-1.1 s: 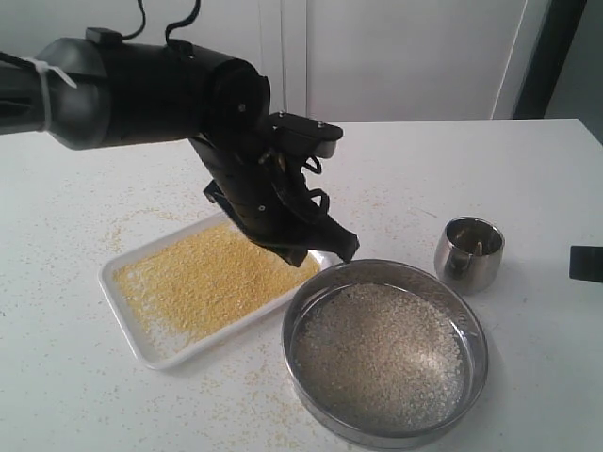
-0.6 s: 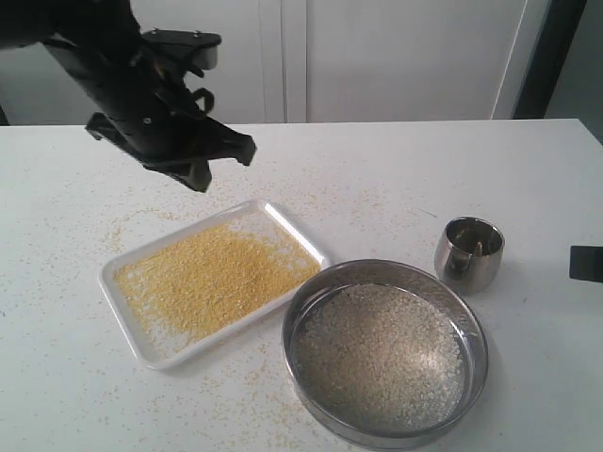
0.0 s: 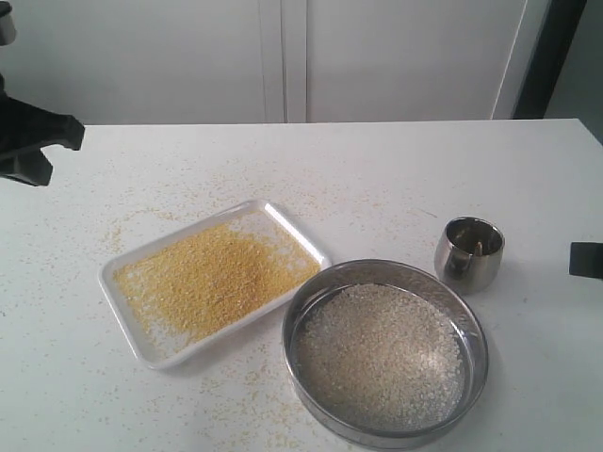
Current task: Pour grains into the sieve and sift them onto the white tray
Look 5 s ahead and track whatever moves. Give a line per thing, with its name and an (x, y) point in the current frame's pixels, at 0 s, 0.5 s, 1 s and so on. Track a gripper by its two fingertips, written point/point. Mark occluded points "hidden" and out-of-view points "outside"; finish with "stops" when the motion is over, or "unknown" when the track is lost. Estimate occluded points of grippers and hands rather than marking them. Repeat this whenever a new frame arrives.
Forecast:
robot's left gripper: (44, 169)/(48, 169) outside outside outside outside outside outside outside outside outside outside

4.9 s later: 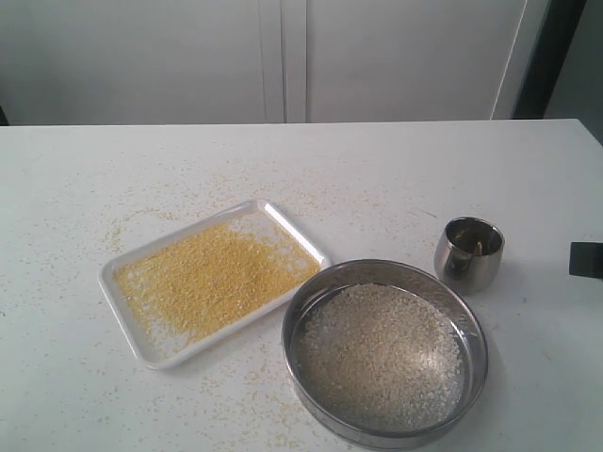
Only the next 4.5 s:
robot's right gripper: (600, 265)/(600, 265) (600, 265)/(600, 265) outside outside outside outside outside outside stops

